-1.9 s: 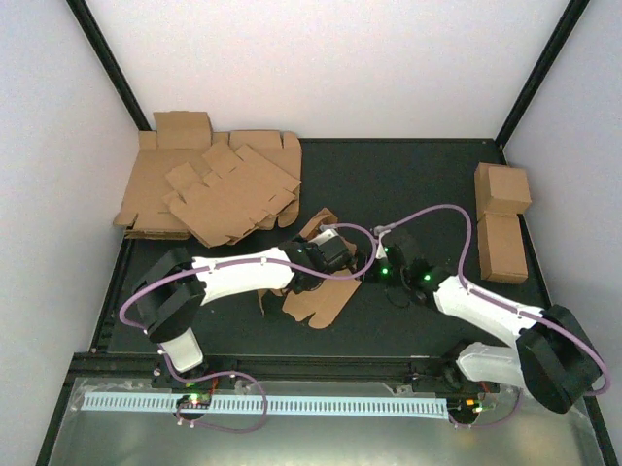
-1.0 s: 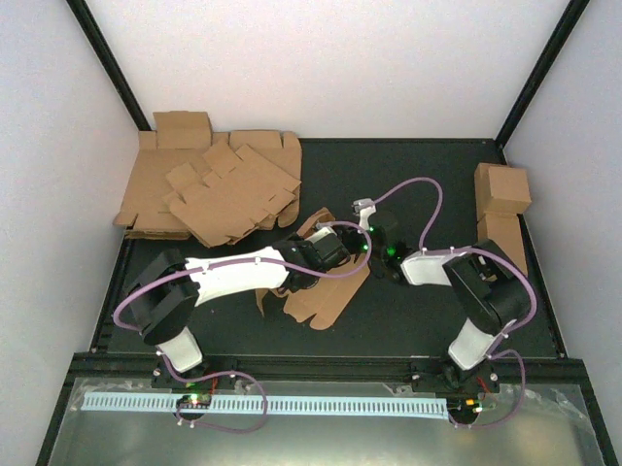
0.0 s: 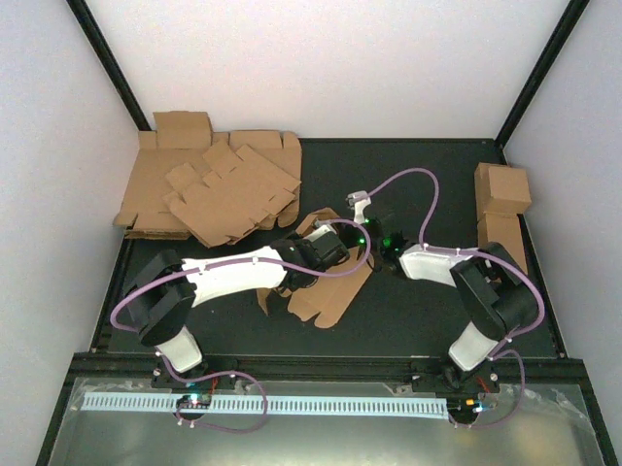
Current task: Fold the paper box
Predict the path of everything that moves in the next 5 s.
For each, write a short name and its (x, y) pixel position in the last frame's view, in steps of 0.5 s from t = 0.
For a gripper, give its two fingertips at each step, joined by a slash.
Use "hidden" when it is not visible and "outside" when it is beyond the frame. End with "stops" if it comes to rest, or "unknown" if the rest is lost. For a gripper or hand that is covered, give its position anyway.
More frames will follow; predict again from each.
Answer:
brown cardboard box blank: (320, 271) (317, 274) (316, 276) (314, 277) (316, 277) (317, 278) (316, 279) stops
left gripper: (344, 255)/(337, 245) (343, 255)/(336, 245) (344, 258)/(337, 248) (329, 260)/(321, 248) (336, 263)/(329, 251) (333, 263)/(331, 250) (314, 261)/(323, 242) (296, 258)/(303, 238) (298, 257)/(299, 246) (307, 258)/(308, 254) (305, 261)/(306, 257)
right gripper: (340, 239)/(344, 230) (337, 241)/(341, 232) (335, 247)/(339, 239) (332, 252)/(336, 246) (332, 252)/(336, 247) (331, 251)/(335, 246) (331, 251)/(334, 246) (330, 250)/(333, 246) (328, 250)/(331, 246) (327, 250)/(330, 246) (324, 248)/(327, 243)

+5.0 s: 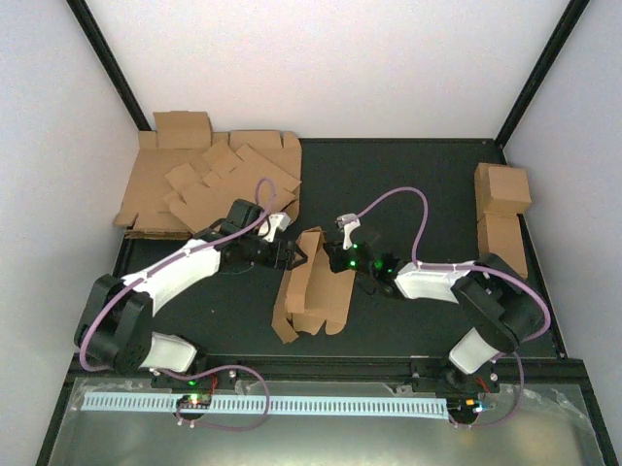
left gripper: (305, 261)/(306, 257) (300, 263)/(301, 259) (294, 262)/(294, 258) (292, 262)/(293, 258) (292, 263)/(293, 259) (292, 263)/(293, 260) (297, 264)/(298, 261) (304, 265)/(305, 262) (305, 261)/(306, 257) stops
right gripper: (324, 248)/(327, 243) (324, 248)/(327, 243) (311, 243)/(314, 237) (312, 239)/(315, 233) (318, 241)/(322, 235) (321, 241)/(325, 235) stops

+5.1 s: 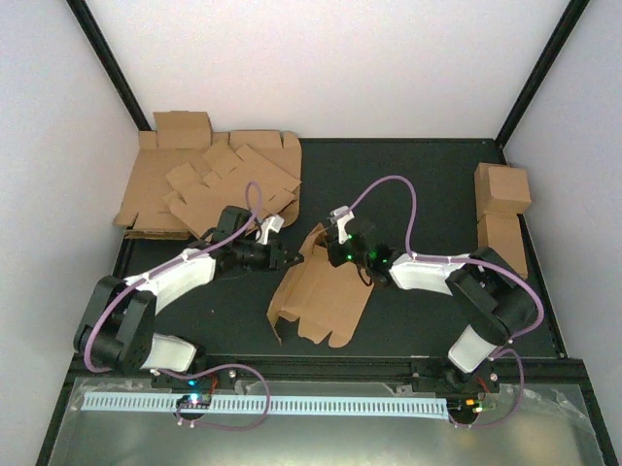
brown cardboard box blank: (321, 288) (319, 290) (317, 292) (317, 295) (317, 298) (315, 302) (310, 307) (307, 312) (306, 316) (313, 313) (315, 313)
left gripper: (302, 261)/(303, 257) (303, 267)/(306, 263) (304, 273)/(308, 268) (305, 277)/(310, 272) (306, 282)/(311, 276) (306, 285)/(311, 279) (304, 286)/(310, 280) (303, 290)/(309, 285) (300, 295)/(306, 290) (301, 288)/(308, 281) (300, 290)/(308, 280)
right gripper: (324, 242)/(328, 236) (325, 243)/(329, 237) (327, 245)/(330, 239) (331, 247)/(335, 242) (335, 250)/(339, 245) (340, 254)/(344, 249) (344, 260)/(347, 254) (343, 267)/(346, 262) (344, 275)/(346, 268) (344, 273)/(348, 264) (336, 261)/(340, 254)

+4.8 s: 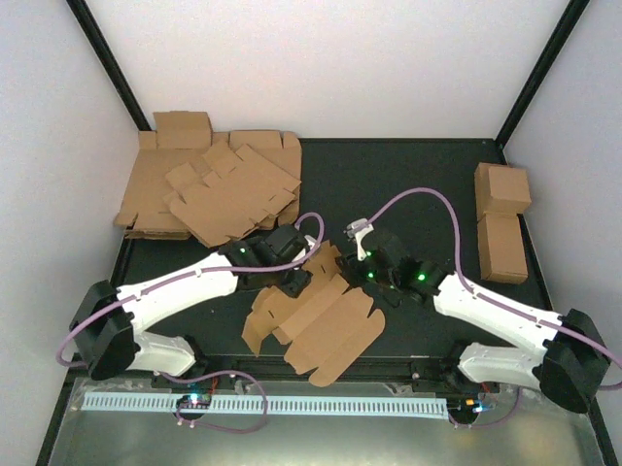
left gripper: (301, 289)/(309, 280) (296, 291)/(306, 280) (303, 283)/(305, 271) (310, 275)/(304, 263) (316, 277)/(309, 266) (318, 278)/(310, 269) stops
right gripper: (337, 265)/(341, 257) (334, 253)/(338, 247) (333, 249)/(336, 242) (331, 244)/(333, 237) (332, 248)/(335, 241) (335, 252)/(338, 245) (340, 254)/(342, 247) (345, 256)/(347, 248) (351, 258)/(353, 249) (344, 259)/(346, 252) (340, 259)/(342, 253)

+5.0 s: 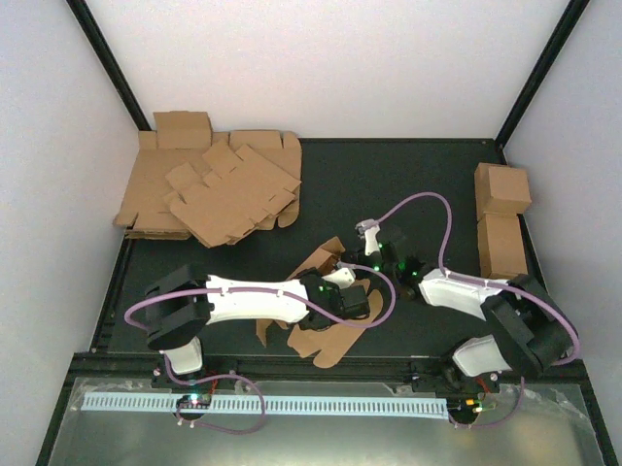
brown cardboard box blank: (323, 306) (323, 306) (323, 307) (322, 310) (320, 312) (321, 314) (326, 317) (330, 319) stops
left gripper: (321, 280)/(313, 270) (321, 280)/(314, 270) (323, 280)/(315, 271) (324, 282)/(316, 274) (321, 287)/(312, 279) (321, 291)/(312, 282) (327, 294)/(318, 285) stops
right gripper: (340, 259)/(342, 252) (341, 261)/(344, 254) (344, 264)/(347, 257) (343, 273)/(346, 266) (343, 280)/(346, 272) (344, 287)/(347, 279) (351, 291)/(354, 283) (368, 282)/(372, 272) (371, 251)/(373, 241) (362, 243)/(362, 233) (356, 262)/(356, 253)

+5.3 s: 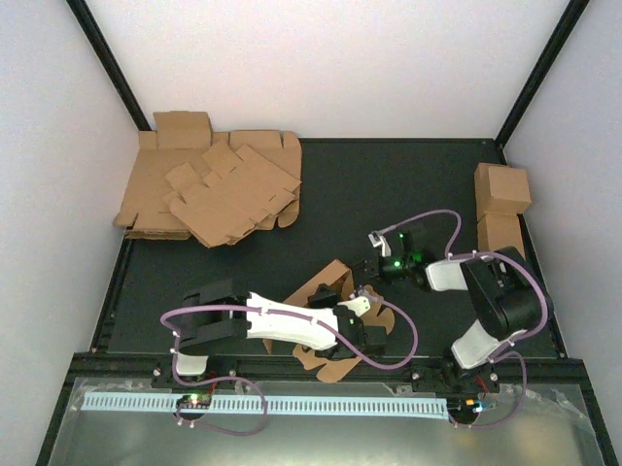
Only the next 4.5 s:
brown cardboard box blank: (331, 321) (327, 327) (327, 327) (315, 320) stops
left gripper: (331, 294)/(323, 285) (331, 294)/(323, 285) (332, 292)/(324, 284) (342, 285)/(335, 276) (302, 276)/(304, 258) (281, 273)/(288, 255) (284, 278)/(291, 267) (288, 282)/(295, 275) (290, 290)/(298, 281) (295, 299)/(303, 290)
right gripper: (352, 273)/(352, 265) (348, 279)/(349, 271) (349, 277)/(350, 268) (346, 274)/(347, 266) (355, 271)/(355, 259) (358, 264)/(359, 252) (355, 262)/(356, 251) (350, 267)/(351, 257) (348, 268)/(349, 259) (357, 268)/(358, 257)

